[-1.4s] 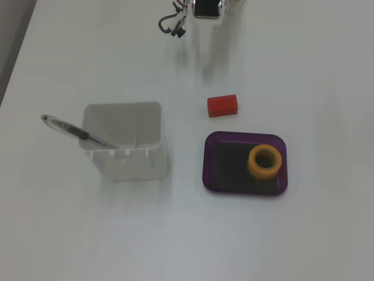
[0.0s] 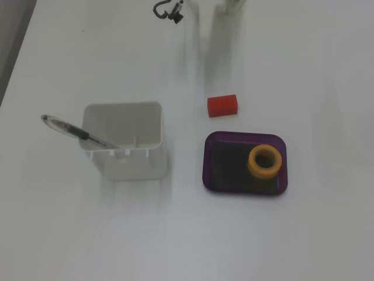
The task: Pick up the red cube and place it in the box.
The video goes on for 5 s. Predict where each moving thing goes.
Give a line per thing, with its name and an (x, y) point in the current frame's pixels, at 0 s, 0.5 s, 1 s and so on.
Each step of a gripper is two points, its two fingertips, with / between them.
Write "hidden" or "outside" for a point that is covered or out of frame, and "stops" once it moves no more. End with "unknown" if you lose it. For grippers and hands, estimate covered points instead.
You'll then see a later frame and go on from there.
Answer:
red cube: (223, 106) (223, 106) (223, 106) (222, 101) (244, 83) (238, 106) (225, 140) (225, 145) (225, 147) (227, 157) (227, 157)
gripper: (204, 48)/(203, 49) (229, 57)/(231, 61) (230, 83)/(234, 97) (219, 98)/(221, 109) (230, 88)/(231, 92) (255, 116)/(255, 119) (223, 145)/(222, 148) (225, 141)/(224, 144) (224, 139)/(223, 147) (225, 99)/(222, 114) outside

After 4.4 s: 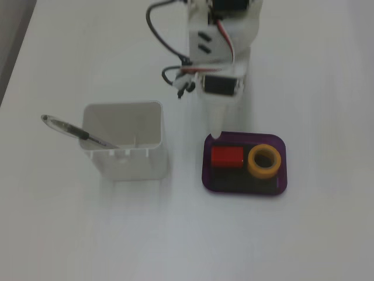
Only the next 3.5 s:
gripper: (224, 116)/(221, 132) outside (218, 28)/(217, 35) (210, 56)/(208, 62) (210, 56)/(210, 58) stops

